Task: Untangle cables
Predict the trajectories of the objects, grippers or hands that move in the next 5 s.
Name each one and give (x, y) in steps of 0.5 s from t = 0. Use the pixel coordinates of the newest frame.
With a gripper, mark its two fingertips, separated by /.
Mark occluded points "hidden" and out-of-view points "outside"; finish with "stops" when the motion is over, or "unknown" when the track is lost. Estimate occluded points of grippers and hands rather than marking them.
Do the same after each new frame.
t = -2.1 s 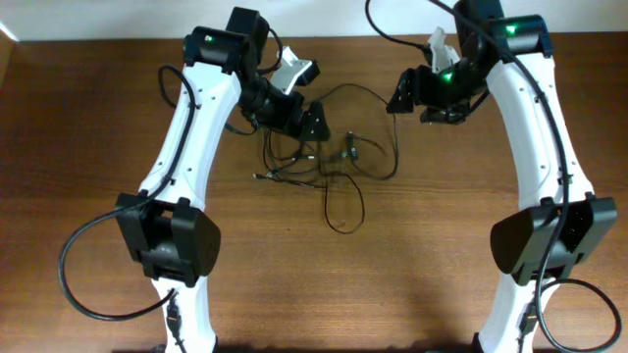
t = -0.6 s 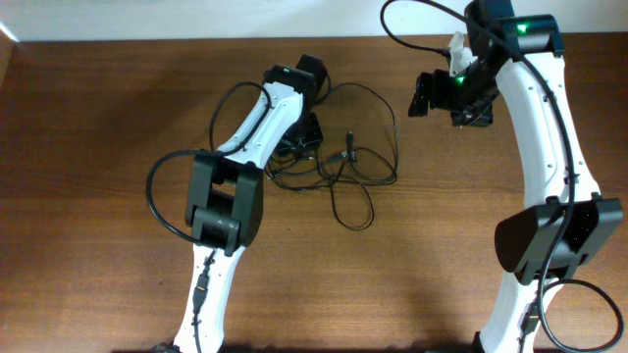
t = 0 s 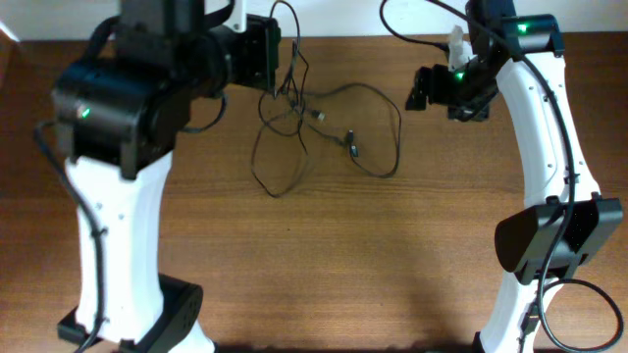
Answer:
long thin black cable: (289, 88) (296, 96) (297, 98) (290, 98) (285, 99) (290, 101) (294, 104) (297, 106) (306, 106) (342, 83) (331, 88)
shorter thin black cable: (285, 145) (291, 168) (291, 176) (290, 178) (291, 180) (302, 182) (312, 183) (317, 184) (316, 186) (333, 197) (343, 204)
thick black cable: (353, 127) (352, 131) (351, 132) (351, 134) (353, 136) (361, 145) (368, 154) (373, 159) (377, 161) (371, 153) (367, 149)
robot's left gripper: (279, 36)/(279, 36) (301, 43)/(301, 43) (304, 44)/(304, 44) (270, 33)/(270, 33) (270, 38)/(270, 38) (252, 33)/(252, 33) outside outside outside (155, 22)/(155, 22) (203, 37)/(203, 37)
robot's right gripper: (408, 106)/(447, 115) (351, 60)/(373, 70) (315, 77)/(331, 100) (351, 126)/(355, 129) (304, 73)/(317, 109) (402, 124)/(402, 124) (391, 91)/(429, 91) (315, 115)/(335, 108) (301, 127)/(301, 127) (372, 24)/(372, 24) (348, 68)/(348, 68)

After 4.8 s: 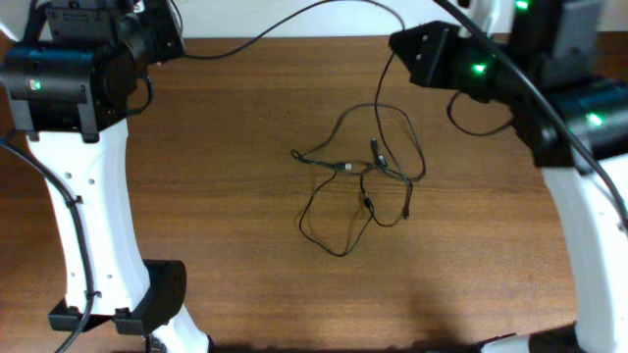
long thin black cable: (363, 69) (292, 128) (263, 207) (257, 204) (257, 204) (257, 204) (223, 182) (108, 152) (79, 182) (78, 195) (102, 187)
shorter thin black cable: (343, 204) (343, 204) (343, 204) (343, 204) (343, 204) (343, 204) (330, 200) (270, 195) (257, 197) (257, 198) (312, 189)
robot's left gripper: (155, 25)/(155, 25) (210, 66)/(212, 66) (61, 97)/(115, 78) (205, 142)/(232, 133) (219, 184)/(231, 176) (212, 189)/(223, 181) (200, 174)/(200, 174) outside (7, 119)/(7, 119) outside outside
robot's right gripper: (392, 43)/(392, 43) (293, 80)/(294, 79) (198, 154)/(231, 145) (437, 69)/(482, 92) (438, 75)/(485, 96) (440, 75)/(487, 96) (440, 78)/(487, 98) (440, 79)/(487, 100) (320, 118)/(360, 120) (175, 175)/(209, 178) (274, 148)/(274, 148)

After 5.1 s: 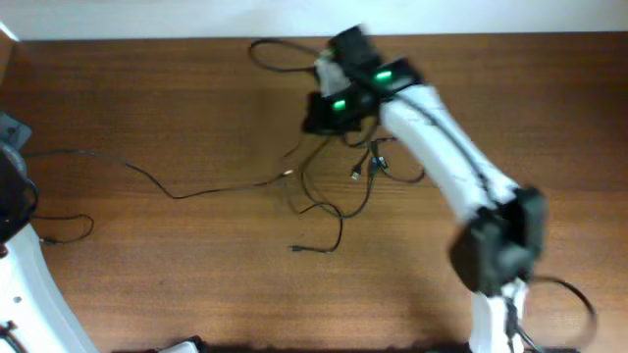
long thin black cable: (108, 184) (51, 215) (41, 242) (40, 253) (42, 264) (43, 272) stops
shorter thin black cable: (326, 186) (355, 186) (362, 186) (362, 186) (363, 186) (360, 183) (355, 176) (354, 176) (350, 175) (343, 164) (250, 127)
robot's left gripper: outside outside outside outside/(6, 193) outside (4, 165)/(36, 117) (284, 113)/(313, 113) (324, 124)/(328, 125) (319, 124)/(330, 127) (322, 119)/(327, 121) outside
robot's right gripper: (303, 128)/(303, 128) (390, 115)/(390, 115) (397, 120)/(397, 120) (397, 121)/(397, 121) (397, 122)/(397, 122) (383, 114)/(405, 116) (486, 98)/(524, 114) (485, 105)/(524, 120) stops

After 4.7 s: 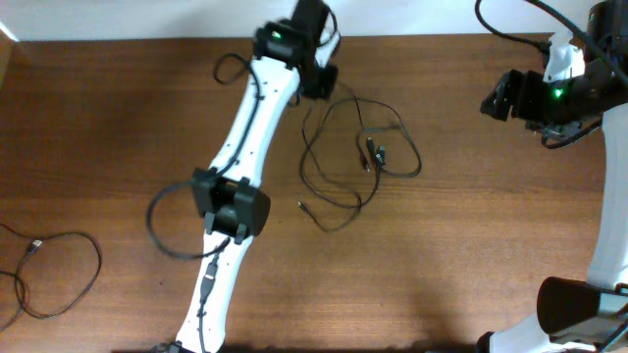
shorter thin black cable: (338, 157) (191, 108) (78, 134) (40, 207) (45, 230) stops
thick black cable: (360, 153) (360, 153) (360, 153) (360, 153) (360, 153) (357, 148) (340, 124) (133, 95) (30, 179) (44, 197) (45, 203)
robot's left gripper: (322, 98)/(322, 98) outside outside outside/(11, 155) (154, 66)/(204, 53) (317, 101)/(348, 116) (327, 119)/(327, 119) outside outside/(30, 144) outside/(27, 174) (141, 66)/(206, 65)
robot's right gripper: (483, 107)/(525, 122) (483, 107)/(525, 121) (482, 108)/(525, 123) (482, 108)/(525, 123) (483, 107)/(525, 122) (482, 110)/(525, 124) (482, 110)/(525, 124) (482, 109)/(525, 123) (482, 109)/(525, 123) (480, 109)/(522, 123) (472, 141)/(527, 135)

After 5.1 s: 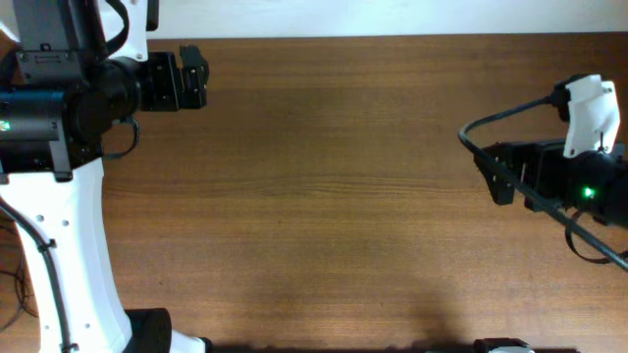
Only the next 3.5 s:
robot's left gripper: (144, 71)/(208, 69) (146, 76)/(210, 74) (148, 76)/(211, 75) (148, 77)/(211, 75) (144, 88)/(208, 88) (182, 209)/(235, 220) stops
robot's right gripper: (477, 154)/(539, 148) (467, 152)/(527, 146) (436, 197)/(493, 174) (417, 231)/(465, 207) stops

